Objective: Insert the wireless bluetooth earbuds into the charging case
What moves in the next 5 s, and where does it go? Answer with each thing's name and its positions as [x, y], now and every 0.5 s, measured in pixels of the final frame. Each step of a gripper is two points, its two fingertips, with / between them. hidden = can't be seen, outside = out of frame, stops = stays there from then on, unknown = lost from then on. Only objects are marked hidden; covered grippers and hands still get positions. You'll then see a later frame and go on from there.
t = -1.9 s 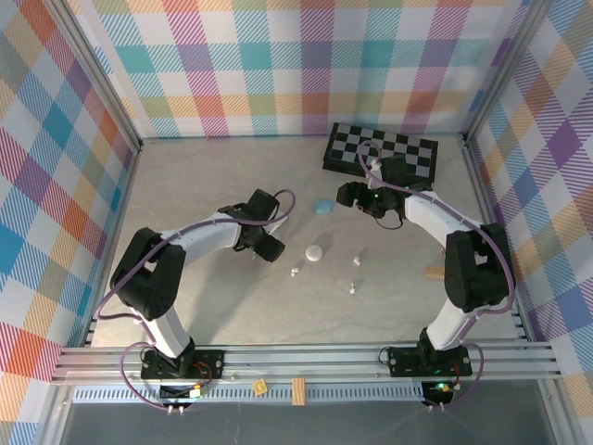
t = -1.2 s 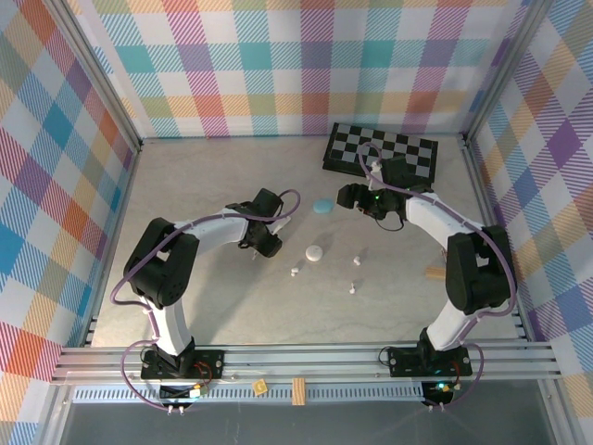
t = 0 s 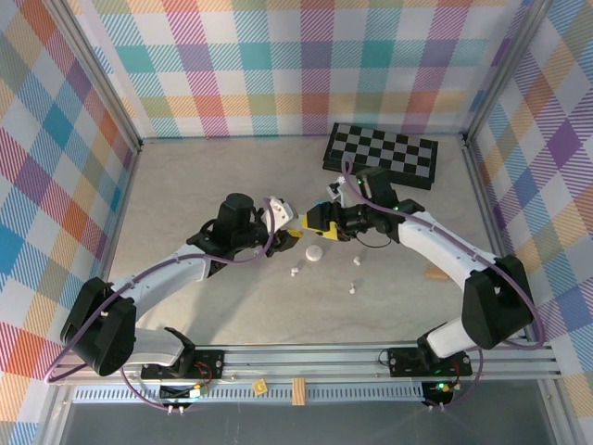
white oval charging case: [296, 223] [296, 225] [296, 225] [296, 217] [296, 208] [295, 205] [293, 206] [295, 210] [295, 221] stops
robot's left gripper: [295, 222]/[301, 233] [294, 224]/[300, 236] [294, 227]/[300, 239] [288, 215]/[303, 244] [285, 200]/[297, 225] [291, 200]/[298, 218] [294, 203]/[298, 215] [294, 205]/[298, 216] [295, 219]/[297, 230] [295, 222]/[297, 234] [295, 224]/[297, 235]
robot's right gripper: [304, 225]/[317, 232] [300, 227]/[305, 230] [299, 226]/[304, 229] [304, 215]/[306, 218] [304, 204]/[304, 208] [303, 201]/[302, 206] [300, 202]/[299, 207] [300, 195]/[305, 208] [306, 229]/[319, 204] [299, 233]/[313, 201] [298, 220]/[316, 189]

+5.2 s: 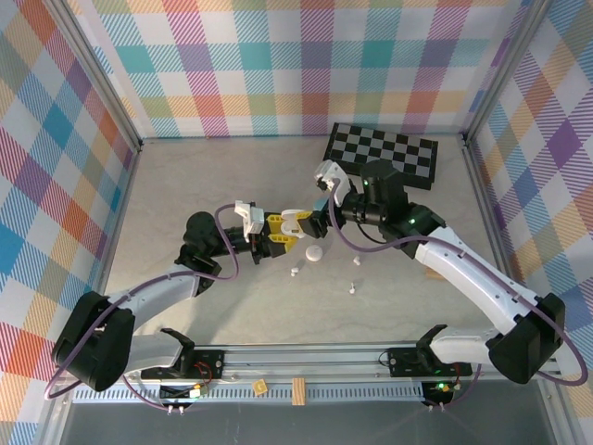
robot's right gripper: [298, 214]/[317, 186] [294, 219]/[311, 191] [299, 214]/[307, 198] [300, 218]/[302, 212] [302, 213]/[302, 211] [303, 205]/[304, 204] [303, 206]/[303, 205] [303, 207]/[304, 206] [304, 207]/[304, 206] [303, 213]/[309, 198] [321, 223]/[337, 193]

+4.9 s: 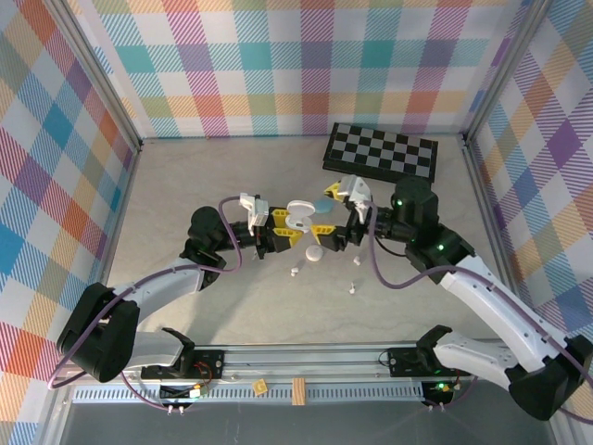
white oval charging case: [299, 216] [296, 214] [292, 211] [289, 210] [287, 210] [286, 210] [286, 210] [286, 210] [288, 210] stops
robot's left gripper: [300, 220]/[301, 231] [295, 217]/[297, 228] [291, 214]/[294, 224] [289, 214]/[291, 224] [287, 213]/[289, 223] [286, 213]/[288, 223] [286, 214]/[288, 224] [286, 214]/[288, 225] [287, 214]/[288, 225] [289, 212]/[291, 222] [291, 212]/[293, 222]
robot's right gripper: [313, 225]/[326, 194] [347, 215]/[367, 205] [355, 244]/[376, 247] [356, 253]/[372, 253] [352, 256]/[366, 254] [354, 260]/[366, 256] [360, 260]/[368, 257] [361, 259]/[366, 257] [358, 248]/[363, 247] [344, 235]/[349, 234] [320, 219]/[325, 216]

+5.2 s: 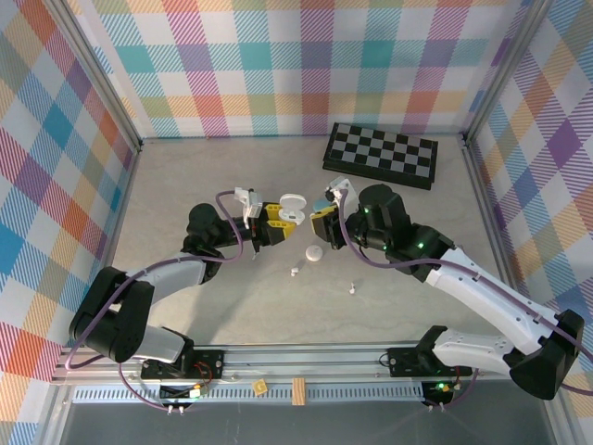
white oval charging case: [292, 210] [292, 210] [292, 210] [292, 210] [291, 210] [291, 210] [290, 209] [284, 206] [273, 199] [266, 197] [265, 197]
white earbud: hidden [298, 220] [297, 220] [299, 215] [295, 215] [294, 216] [295, 217] [291, 214] [280, 208] [272, 204] [271, 204]
robot's left gripper: [292, 214]/[294, 223] [293, 215]/[294, 226] [292, 215]/[294, 225] [293, 215]/[294, 226] [292, 216]/[294, 227] [292, 215]/[294, 225] [290, 213]/[293, 224] [285, 209]/[287, 220] [273, 203]/[276, 213] [266, 200]/[270, 210] [266, 201]/[270, 212]
robot's right gripper: [312, 219]/[316, 216] [301, 220]/[305, 216] [301, 219]/[304, 215] [302, 214]/[306, 210] [297, 213]/[300, 209] [296, 216]/[300, 212] [295, 218]/[309, 204] [339, 213]/[356, 209] [315, 254]/[329, 254] [290, 276]/[302, 279] [283, 266]/[295, 269]

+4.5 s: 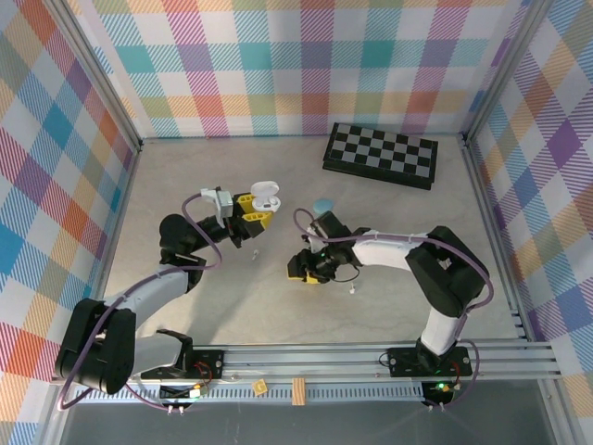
white earbud: hidden hidden [291, 268] [291, 269] [307, 266] hidden hidden hidden hidden [368, 260] [368, 260]
robot's right gripper: [290, 276]/[303, 279] [283, 266]/[295, 270] [286, 261]/[296, 262] [285, 266]/[293, 266] [296, 263]/[302, 263] [350, 261]/[356, 262] [356, 251]/[369, 251] [352, 253]/[365, 250] [355, 258]/[365, 254] [361, 258]/[369, 255] [364, 257]/[371, 254]

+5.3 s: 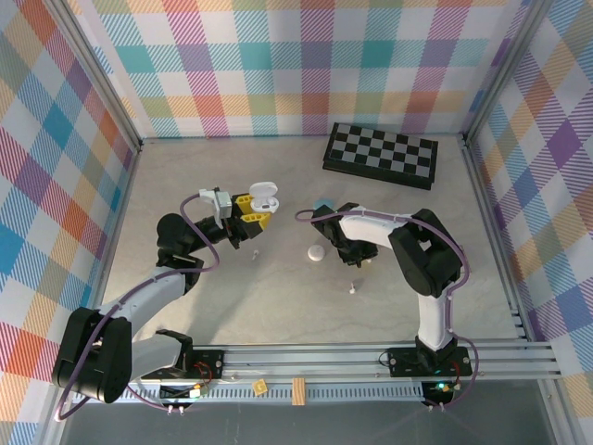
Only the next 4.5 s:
white oval charging case: [264, 197] [265, 197] [278, 197] [296, 196] [309, 193] stops
white earbud: [271, 204] [271, 205] [285, 203] [303, 200] [316, 198] hidden hidden hidden [320, 197] [320, 199]
white earbud: [368, 260] hidden hidden hidden hidden hidden hidden hidden [309, 201] [309, 202]
robot's left gripper: [264, 201]/[268, 211] [264, 201]/[269, 211] [276, 200]/[282, 211] [295, 201]/[302, 210] [310, 197]/[317, 206] stops
robot's right gripper: [365, 256]/[371, 254] [361, 246]/[367, 245] [346, 221]/[352, 222] [330, 190]/[335, 192] [315, 189]/[320, 190] [308, 194]/[313, 195] [306, 197]/[312, 197] [306, 196]/[314, 196] [313, 188]/[328, 187] [314, 174]/[333, 175]

